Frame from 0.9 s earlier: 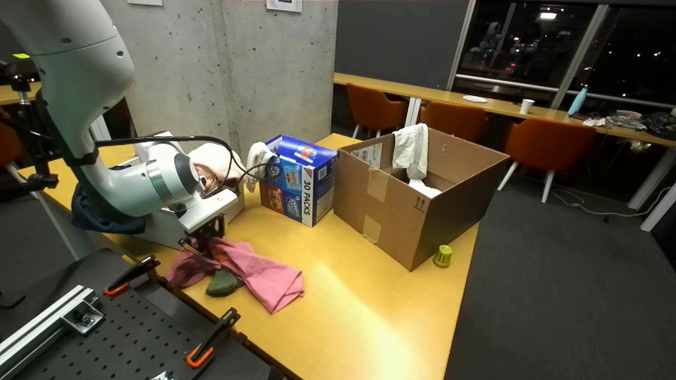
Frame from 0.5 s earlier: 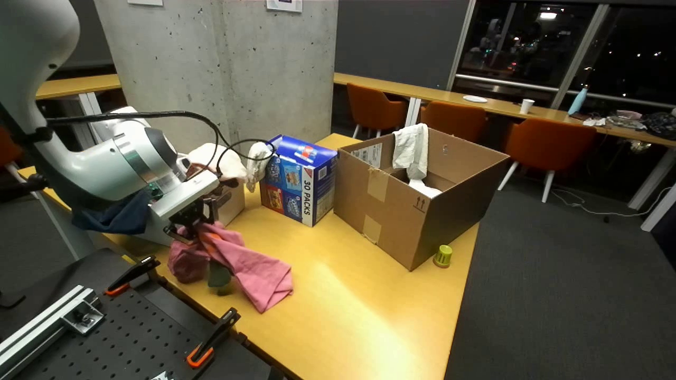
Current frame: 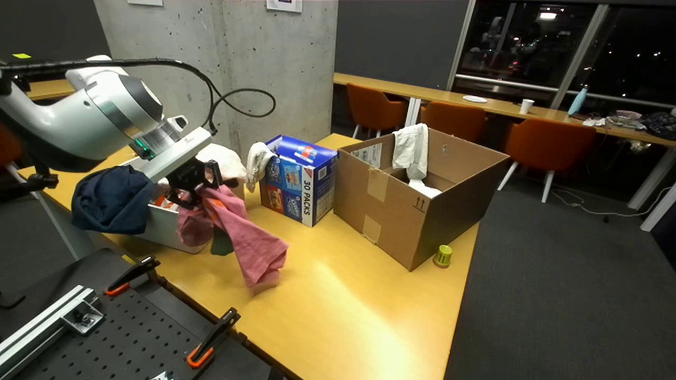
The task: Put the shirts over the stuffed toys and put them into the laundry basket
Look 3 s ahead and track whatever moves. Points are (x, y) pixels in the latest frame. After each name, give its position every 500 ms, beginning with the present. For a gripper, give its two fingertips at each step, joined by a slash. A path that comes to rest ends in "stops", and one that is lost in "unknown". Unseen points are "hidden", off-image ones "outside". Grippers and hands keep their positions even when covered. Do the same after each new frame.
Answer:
pink shirt: (235, 232) (231, 183) (217, 177) (199, 195) (193, 198) stops
green and orange stuffed toy: (219, 227) (213, 179) (203, 174) (188, 191) (186, 192) stops
gripper: (221, 202)/(214, 208) (218, 151)/(211, 157) (203, 150)/(197, 155) (188, 172)/(182, 177) (187, 175)/(181, 180) (185, 167)/(167, 181) (173, 155)/(150, 174)

